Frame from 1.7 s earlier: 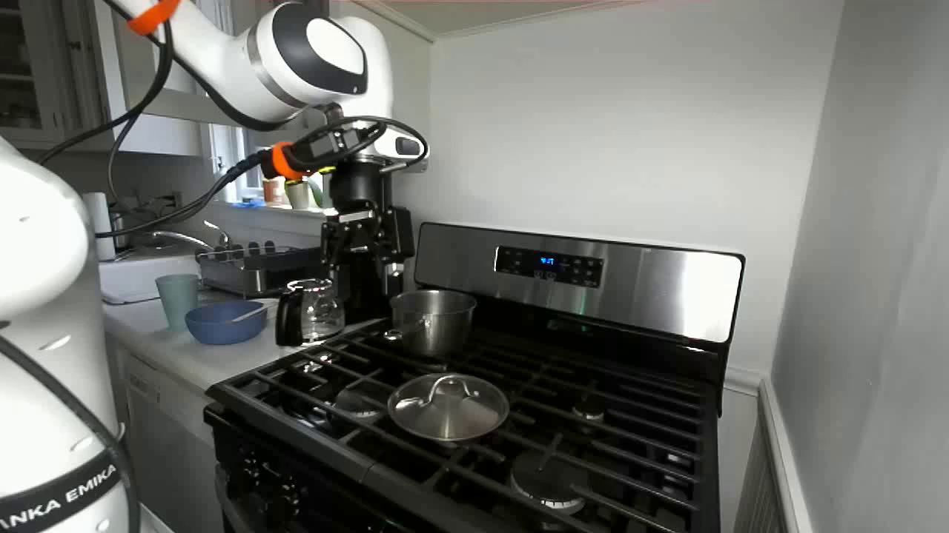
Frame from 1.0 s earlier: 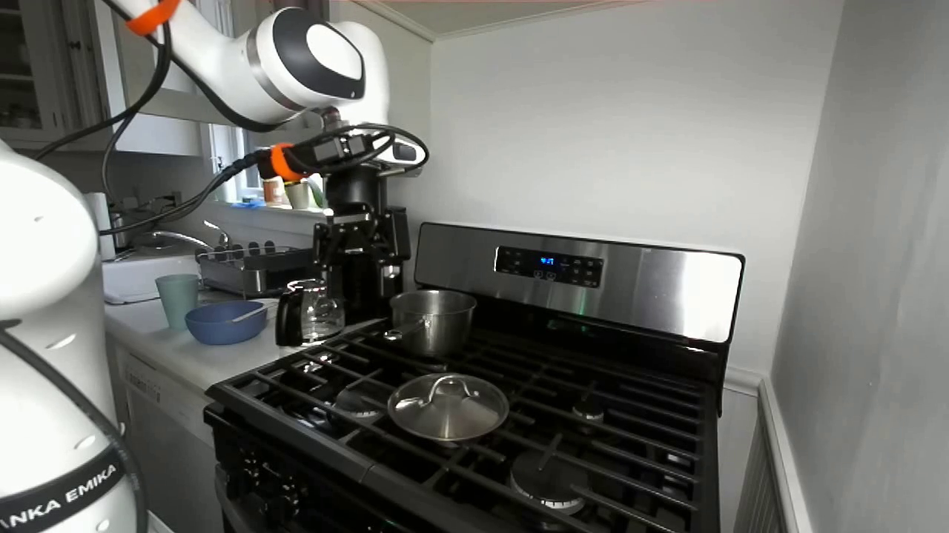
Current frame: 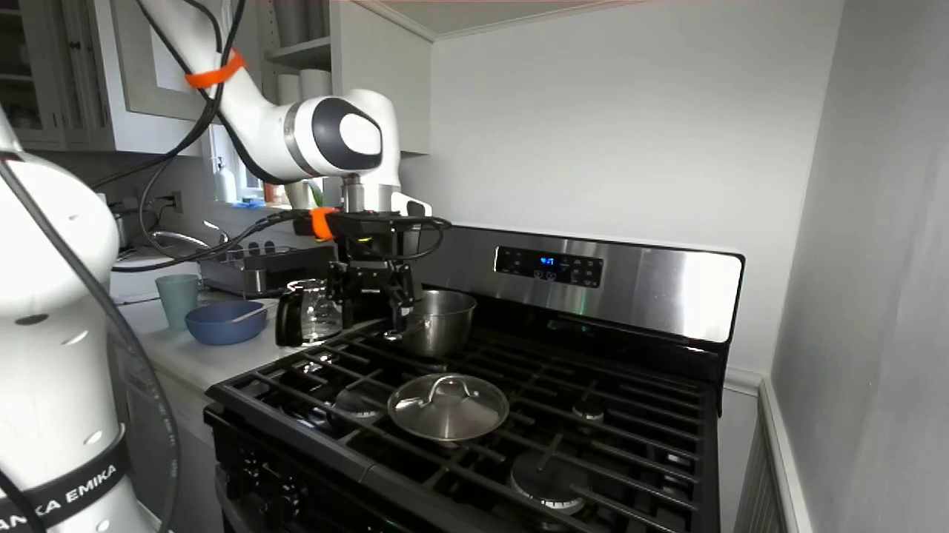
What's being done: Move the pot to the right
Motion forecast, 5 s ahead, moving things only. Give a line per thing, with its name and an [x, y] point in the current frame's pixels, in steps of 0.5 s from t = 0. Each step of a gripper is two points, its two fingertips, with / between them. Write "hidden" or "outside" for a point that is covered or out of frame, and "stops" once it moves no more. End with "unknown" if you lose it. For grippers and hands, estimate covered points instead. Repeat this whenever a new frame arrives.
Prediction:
gripper: [401, 330]/[352, 328] [411, 329]/[365, 324] [422, 323]/[381, 319] [415, 331]/[397, 329] [413, 331]/[399, 330] [414, 317]/[400, 314] [418, 306]/[404, 304] [409, 327]/[395, 324] [406, 337]/[391, 335] [414, 333]/[379, 327] [425, 326]/[383, 321]

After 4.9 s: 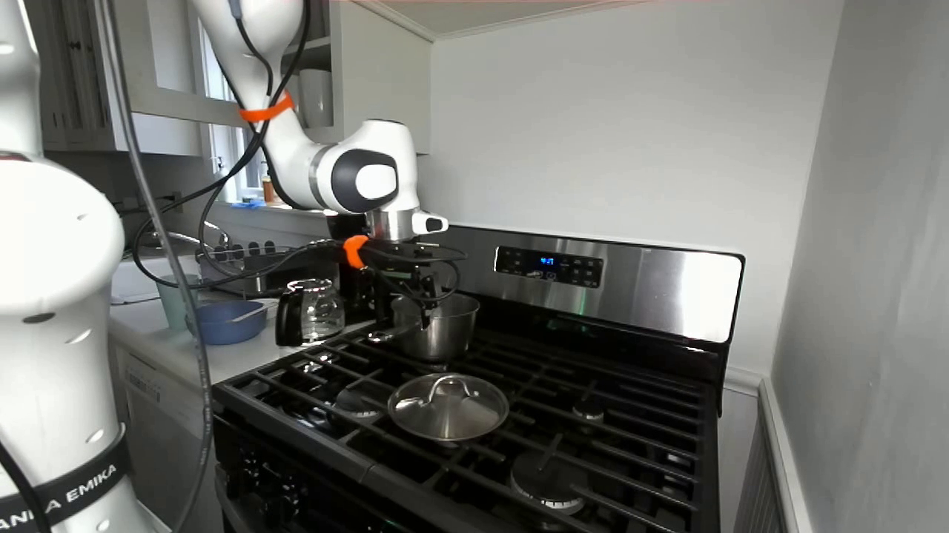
gripper: [424, 325]/[382, 320] [421, 336]/[390, 332] [413, 337]/[401, 335] [414, 331]/[402, 329] [418, 305]/[406, 304] [420, 303]/[408, 301] [413, 326]/[401, 324] [411, 339]/[398, 337] [419, 339]/[389, 334] [424, 332]/[383, 325] [423, 332]/[382, 325]

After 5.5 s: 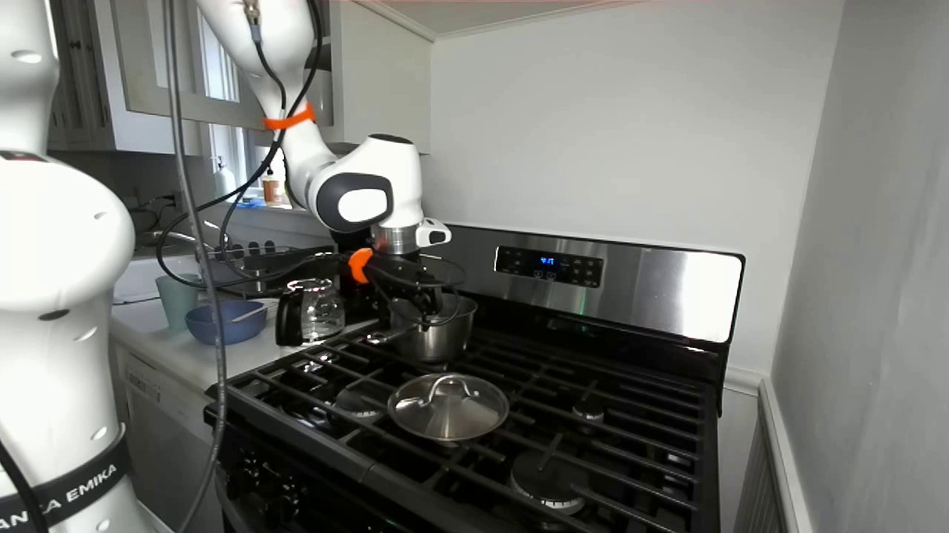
steel saucepan: [430, 329] [431, 327] [431, 326] [432, 324] [432, 316] [454, 304] [484, 290] [514, 277] [558, 288] [568, 297] [571, 318]
gripper: [424, 328]/[384, 320] [430, 332]/[391, 324] [426, 334]/[404, 330] [421, 333]/[409, 331] [417, 327]/[406, 325] [421, 314]/[409, 312] [435, 314]/[424, 310] [477, 288]/[466, 283] [518, 295]/[510, 290] [521, 300]/[513, 295] [511, 329]/[503, 323]

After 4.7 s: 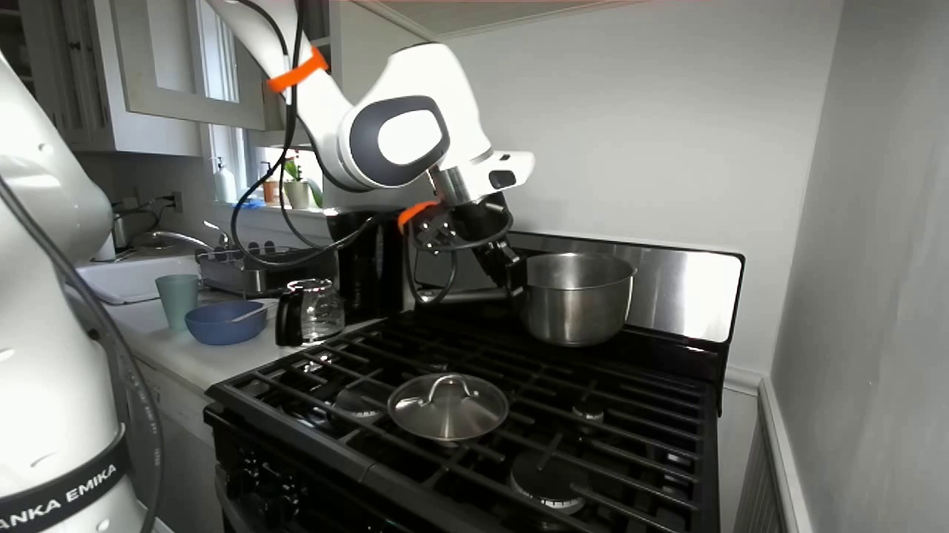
steel saucepan: [566, 299] [573, 327] [585, 352] [582, 381] [568, 407] [557, 413] stops
gripper: [519, 304]/[511, 299] [514, 336]/[507, 330] [534, 344]/[530, 337] [516, 376]/[514, 369] [504, 391]/[503, 383] [493, 397]/[492, 388] [494, 398]/[492, 390] [489, 403]/[487, 394] [490, 400]/[488, 391] [492, 400]/[487, 379] [492, 400]/[486, 381]

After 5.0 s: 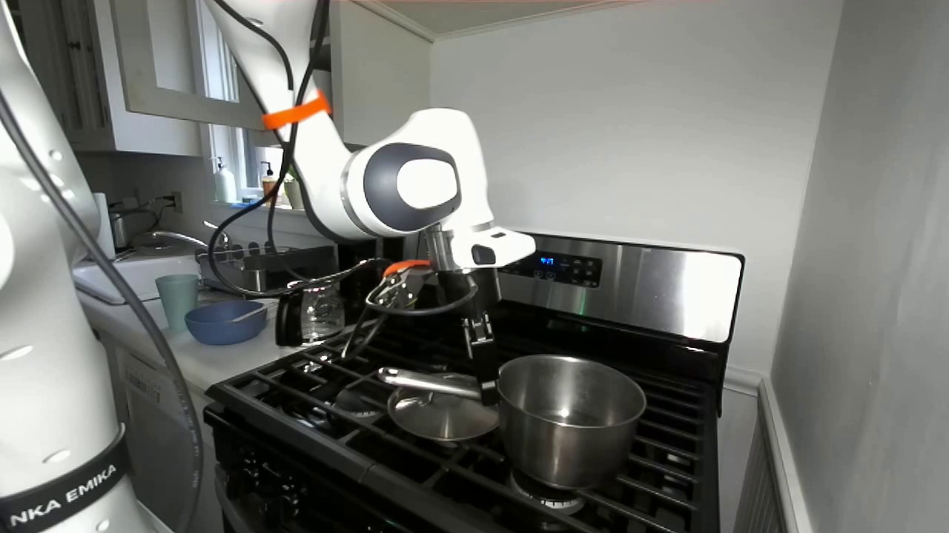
gripper: [492, 400]/[486, 381] [492, 403]/[484, 382] [488, 408]/[480, 389] [483, 409]/[478, 399] [479, 409]/[475, 401] [479, 411]/[475, 403] [479, 412]/[474, 405] [475, 414]/[470, 407] [472, 418]/[466, 411] stops

